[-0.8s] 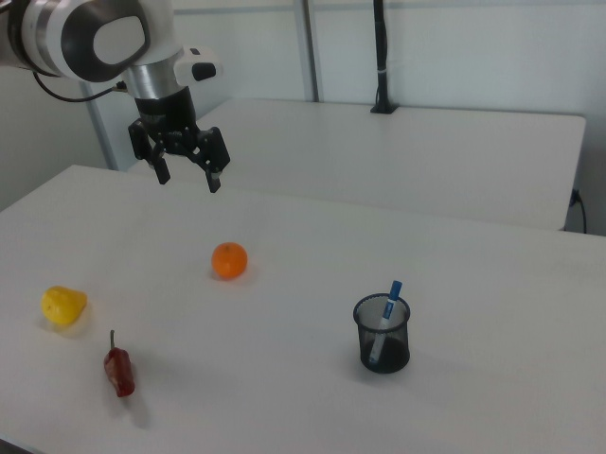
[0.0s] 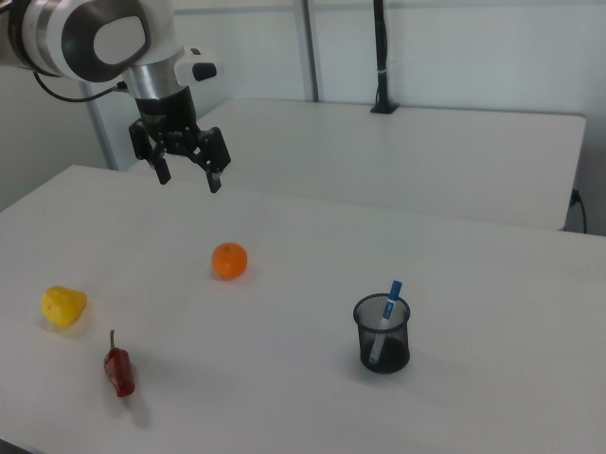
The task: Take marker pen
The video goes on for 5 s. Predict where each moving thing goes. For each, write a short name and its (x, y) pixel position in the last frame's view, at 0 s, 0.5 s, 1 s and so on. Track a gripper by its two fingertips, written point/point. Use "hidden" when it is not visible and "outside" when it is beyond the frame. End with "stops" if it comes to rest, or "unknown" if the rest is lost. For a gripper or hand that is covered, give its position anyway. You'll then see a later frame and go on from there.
blue and white marker pen: (385, 323) (385, 323) (385, 323) (385, 323) (385, 323) (385, 323) (386, 323) (390, 327) (395, 314) (370, 276) (313, 229)
gripper: (216, 190)/(170, 183) (228, 191)/(182, 183) (293, 181)/(248, 172) (378, 217)/(334, 208) (412, 266)/(369, 255) (413, 288)/(383, 281) (412, 296)/(392, 291) (407, 295)/(398, 293) (407, 291)/(399, 289) (411, 231)/(403, 229) (352, 168)/(344, 167)

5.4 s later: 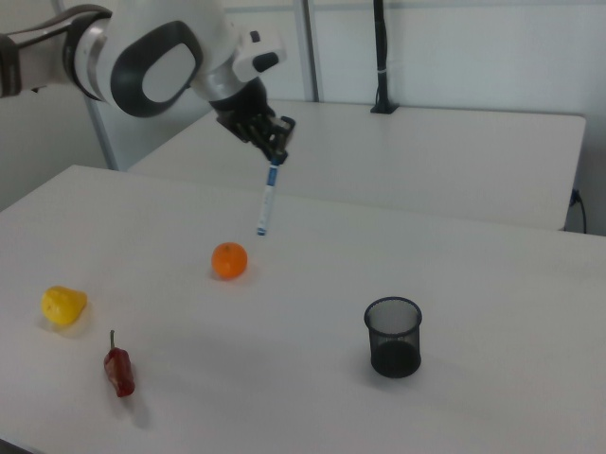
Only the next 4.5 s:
blue and white marker pen: (269, 193) (202, 217) (135, 242) (127, 257) (124, 271) (122, 281) stops
gripper: (282, 160)/(274, 158) (200, 174)/(193, 171) (154, 218)/(148, 215) (143, 241)/(137, 238) (140, 258)/(134, 256) (144, 268)/(137, 266) (153, 266)/(127, 259) (160, 236)/(127, 227) (165, 196)/(134, 186) (190, 186)/(155, 170)

